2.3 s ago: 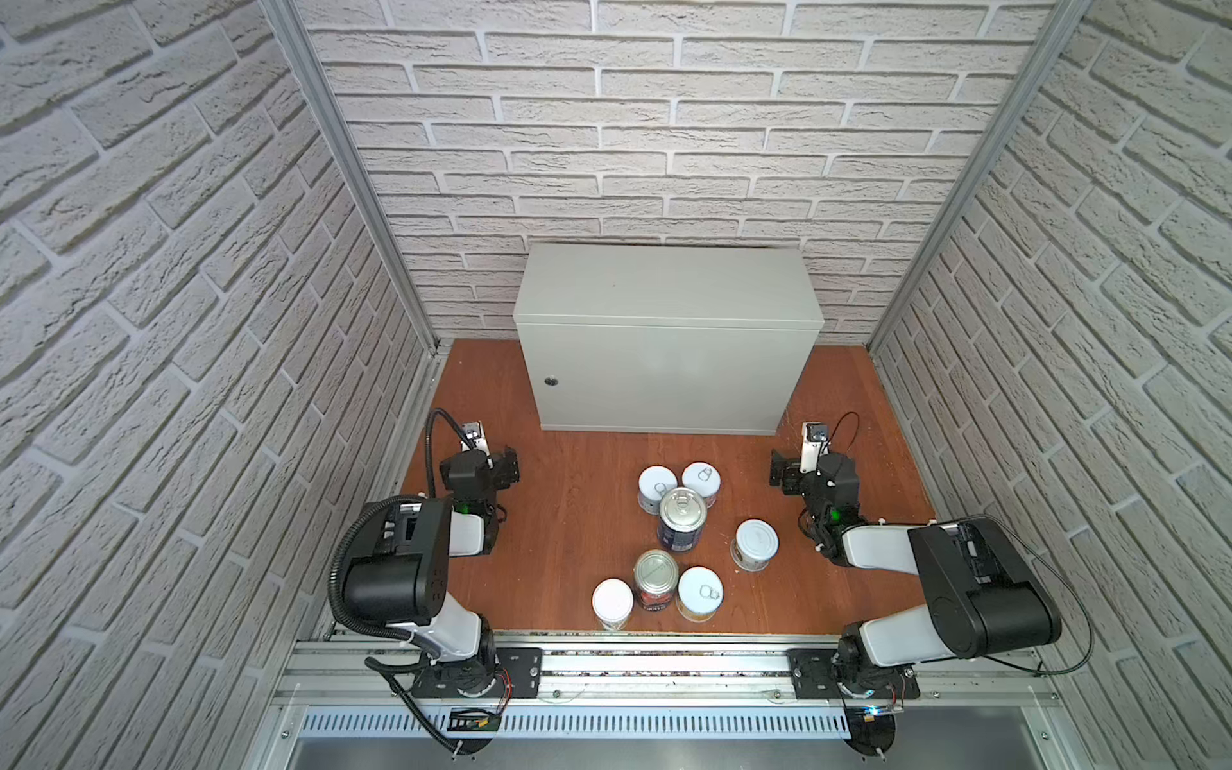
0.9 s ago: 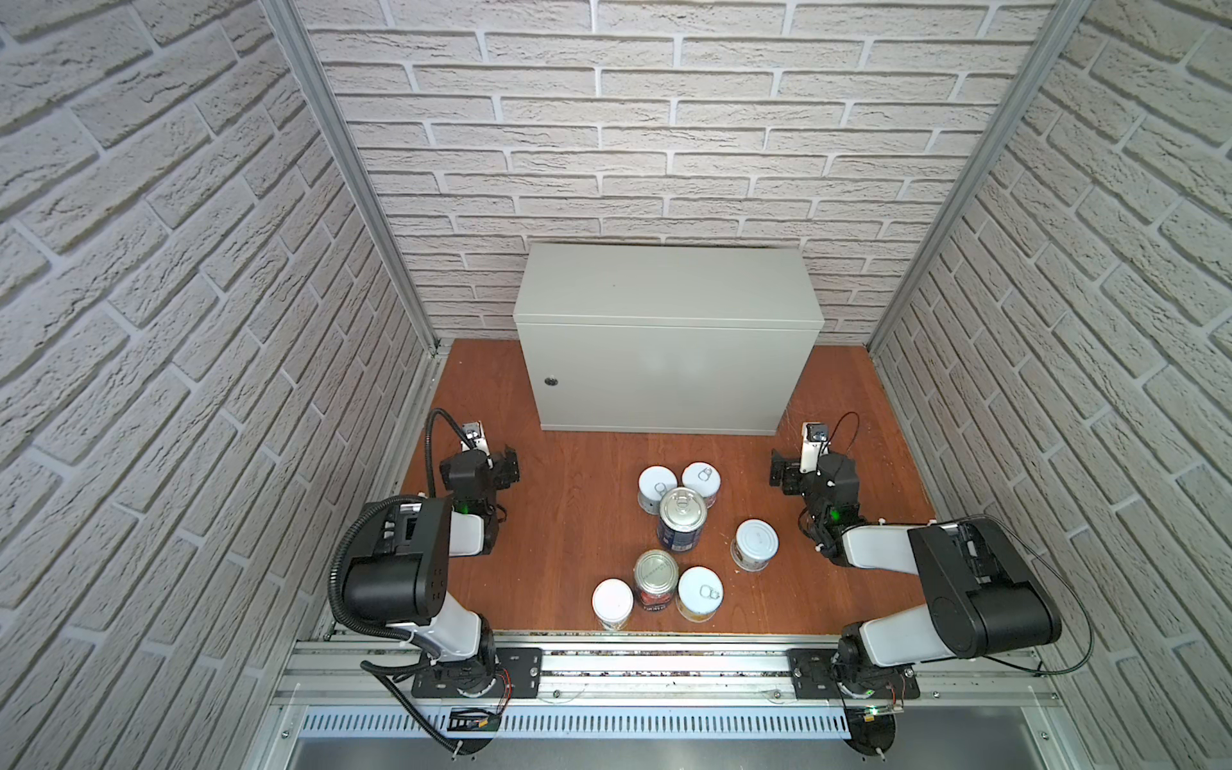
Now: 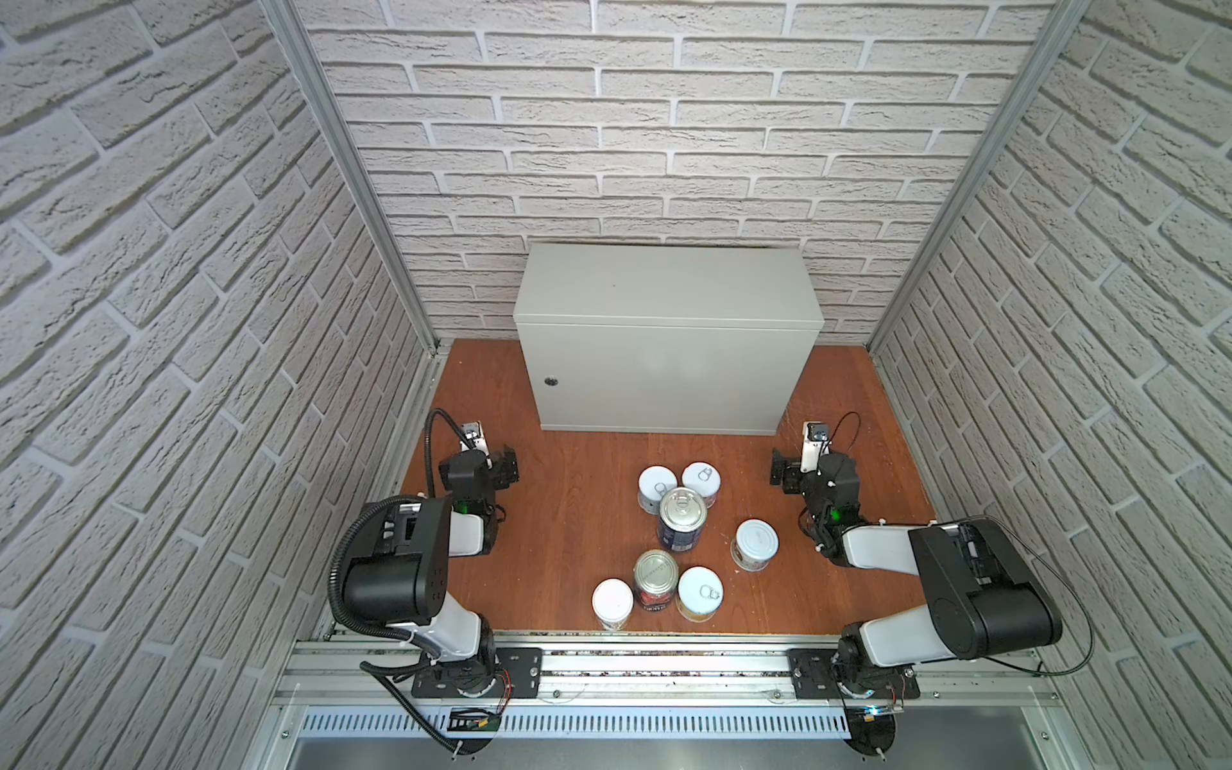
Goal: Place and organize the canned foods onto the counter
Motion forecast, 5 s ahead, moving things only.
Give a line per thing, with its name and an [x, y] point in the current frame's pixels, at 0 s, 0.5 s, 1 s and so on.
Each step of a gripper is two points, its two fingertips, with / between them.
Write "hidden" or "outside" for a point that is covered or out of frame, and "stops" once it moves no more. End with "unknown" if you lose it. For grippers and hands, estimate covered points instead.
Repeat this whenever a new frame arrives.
robot's left gripper: [457, 456]/[504, 449] [458, 429]/[509, 422] [492, 429]/[545, 427] [532, 440]/[584, 443] [570, 445]/[618, 458] [575, 451]/[622, 465] stops
robot's right gripper: [773, 450]/[820, 450] [786, 417]/[837, 420] [813, 439]/[867, 448] [811, 467]/[861, 479] [794, 487]/[839, 500] [755, 497]/[801, 501] [715, 502]/[760, 501] [686, 510]/[728, 505] [662, 508]/[705, 500] stops

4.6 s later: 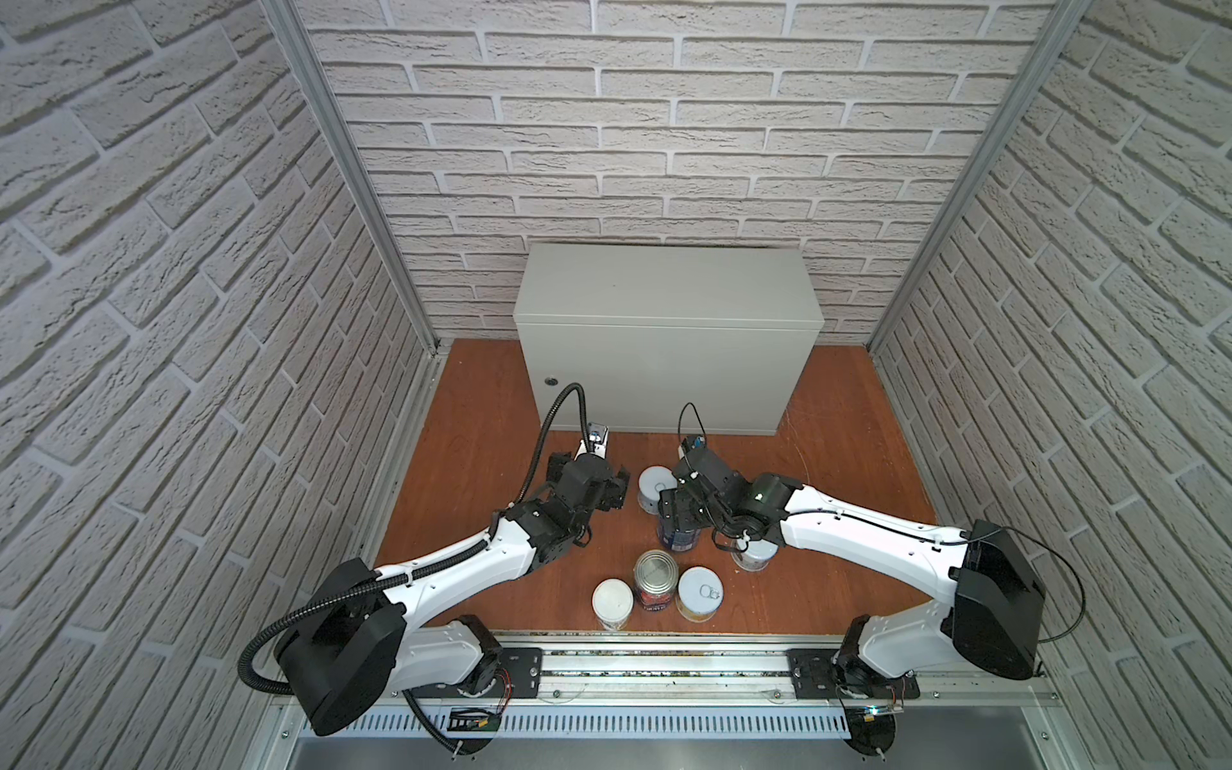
blue labeled can: [681, 520] [681, 520] [683, 520] [688, 521] [693, 521] [698, 521] [701, 517] [703, 511] stops
robot's left gripper: [572, 455]/[620, 467] [569, 455]/[617, 467] [569, 455]/[617, 467] [569, 455]/[617, 467] [569, 456]/[617, 467] [569, 456]/[617, 465] [575, 455]/[623, 468] [594, 460]/[639, 481] [599, 460]/[643, 483] [597, 459]/[641, 483] [624, 471]/[661, 508]
robot's right gripper: [660, 506]/[703, 499] [659, 506]/[703, 499] [663, 512]/[707, 504] [667, 511]/[710, 505] [672, 513]/[715, 507] [677, 513]/[721, 507] [682, 507]/[726, 502] [685, 500]/[729, 496] [691, 492]/[733, 491] stops

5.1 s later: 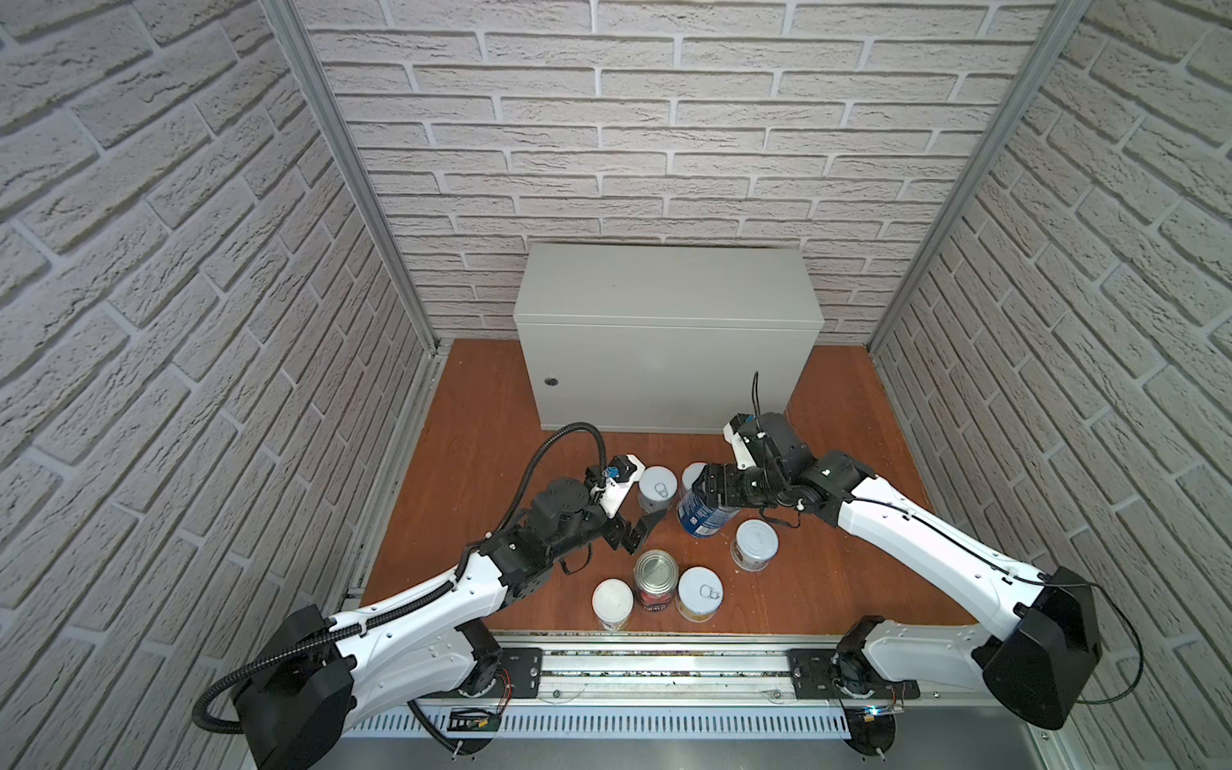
blue labeled can: [706, 504] [703, 499] [699, 501] [697, 500] [696, 499] [695, 499] [697, 499] [698, 499] [696, 496] [691, 491] [686, 486]
robot's left gripper: [631, 474]/[666, 513] [648, 485]/[679, 529] [661, 487]/[690, 533] [671, 482]/[700, 528] [680, 477]/[709, 522] [682, 473]/[711, 515] [684, 472]/[715, 513] [688, 476]/[716, 513] [689, 473]/[718, 508] [688, 472]/[717, 506] [681, 472]/[711, 500]
robot's right gripper: [695, 486]/[734, 489] [691, 478]/[729, 480] [689, 479]/[726, 482] [689, 479]/[725, 482] [684, 478]/[718, 481] [681, 472]/[712, 477] [682, 474]/[714, 479] [684, 473]/[716, 480] [684, 469]/[717, 475] [684, 467]/[717, 474] [677, 464]/[710, 468]

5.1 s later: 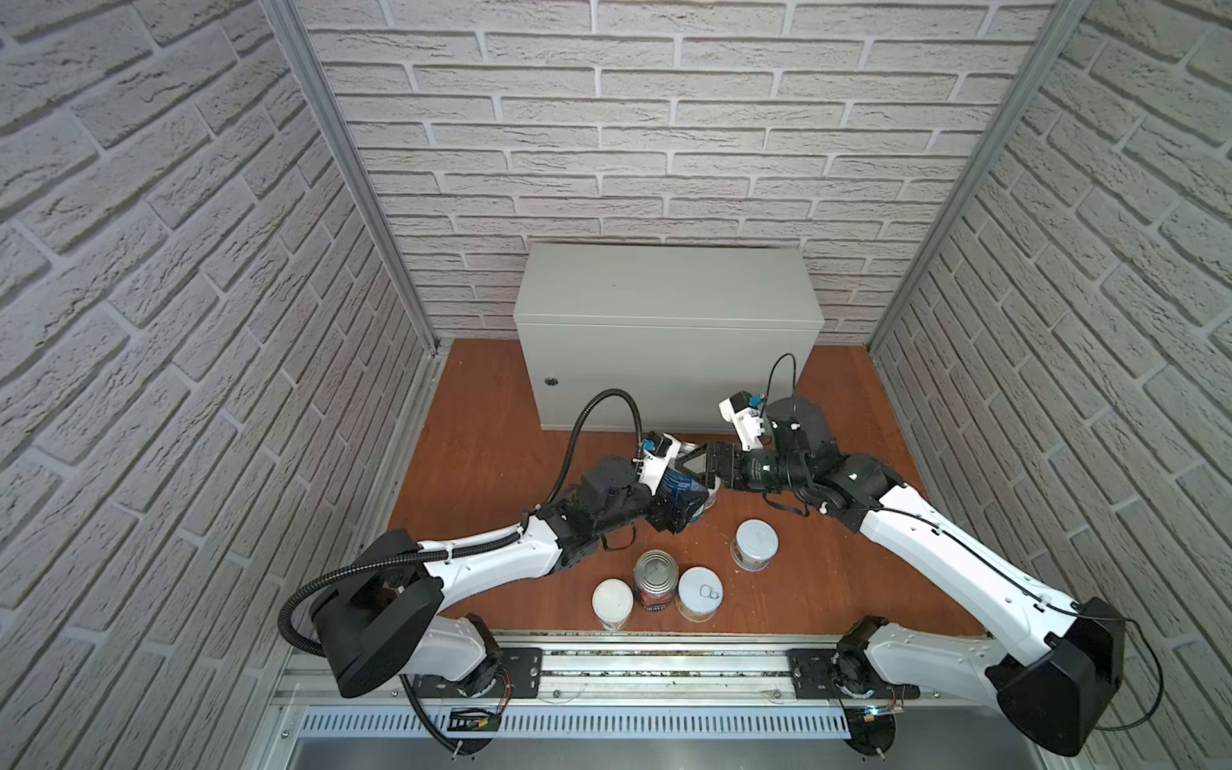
blue labeled can: [685, 485] [681, 481] [676, 478] [681, 451] [691, 416] [694, 380] [691, 339] [665, 302] [614, 254] [576, 243] [564, 241]
robot's left gripper: [676, 471]/[707, 496] [670, 471]/[702, 495] [661, 474]/[694, 496] [666, 444]/[702, 466] [674, 406]/[712, 432] [677, 365]/[718, 398] [667, 331]/[709, 368] [642, 289]/[686, 323] [585, 240]/[632, 262] [561, 232]/[602, 243] [551, 231]/[591, 238]
robot's right gripper: [676, 465]/[708, 470] [677, 466]/[708, 469] [701, 487]/[733, 487] [721, 508]/[755, 507] [731, 520]/[764, 519] [733, 521]/[765, 520] [733, 523]/[767, 523] [732, 521]/[765, 522] [733, 519]/[767, 521] [734, 523]/[768, 526] [740, 523]/[776, 526]

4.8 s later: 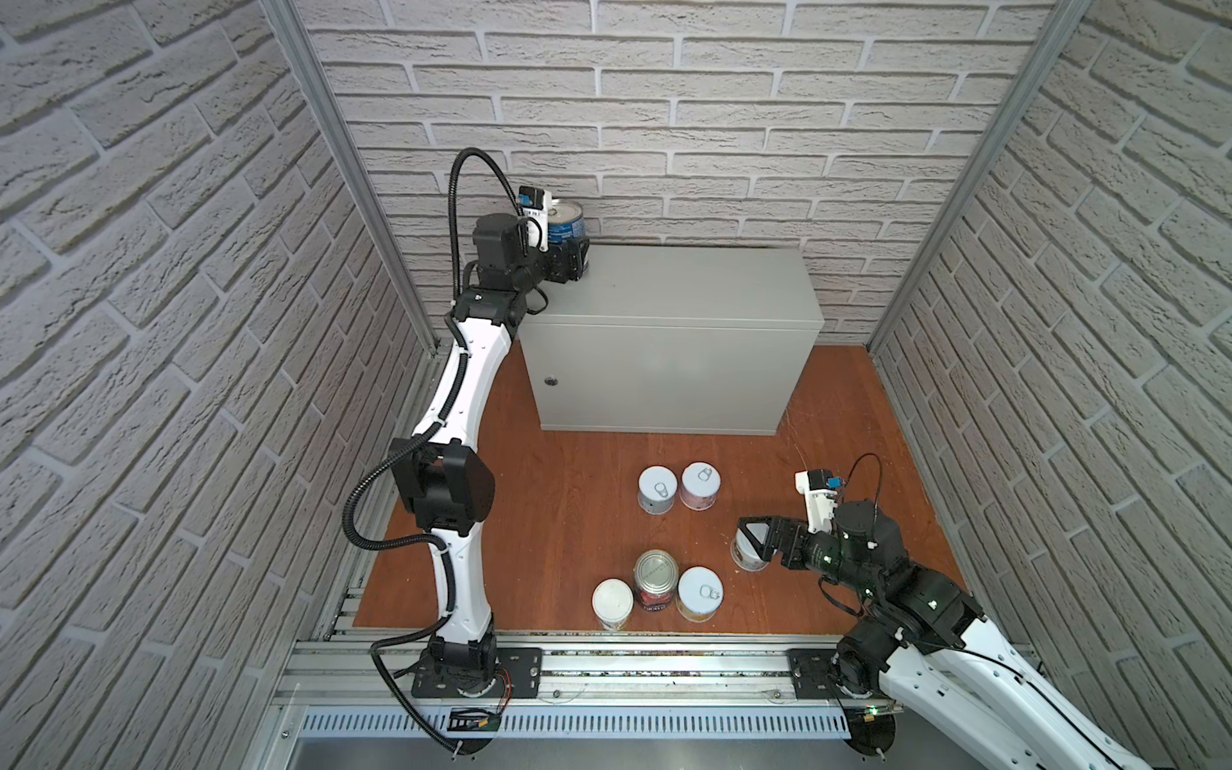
robot's left gripper: [551, 231]/[591, 239] [546, 204]/[593, 215] [535, 204]/[585, 215] [541, 224]/[593, 234] [527, 260]/[584, 265] [526, 303]/[585, 302] [513, 398]/[569, 396] [508, 444]/[563, 446] [523, 460]/[575, 462] stops
robot's right gripper: [739, 523]/[773, 527] [737, 524]/[774, 528] [740, 522]/[776, 525] [751, 533]/[787, 533] [753, 543]/[790, 539] [744, 546]/[782, 539] [732, 546]/[769, 538] [731, 528]/[776, 522] [731, 530]/[777, 526] [682, 556]/[724, 535] [650, 586]/[692, 557]

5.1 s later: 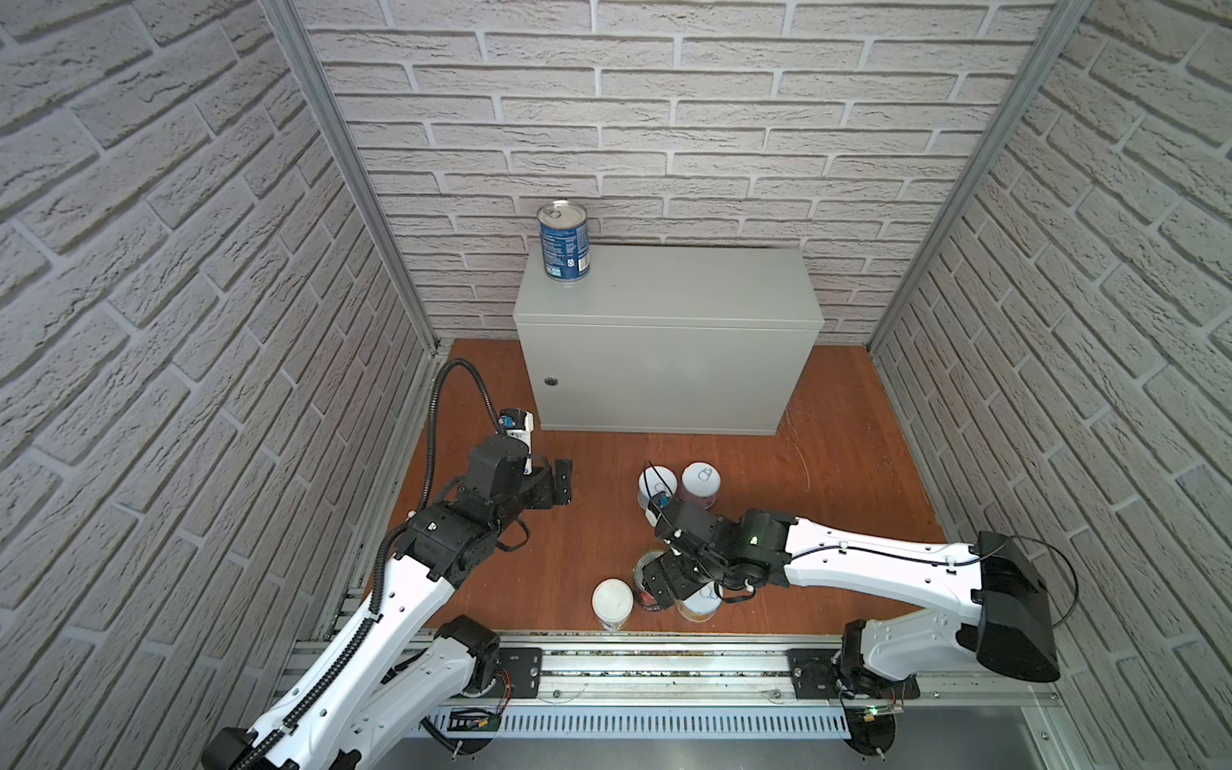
red labeled can: [656, 579] [656, 579] [656, 579] [656, 579] [659, 577] [666, 565] [671, 546] [668, 535] stops
robot's right gripper: [645, 585]/[688, 557] [636, 581]/[679, 555] [628, 580]/[672, 554] [631, 586]/[674, 558] [641, 580]/[679, 556] [647, 568]/[685, 548] [655, 538]/[691, 524] stops

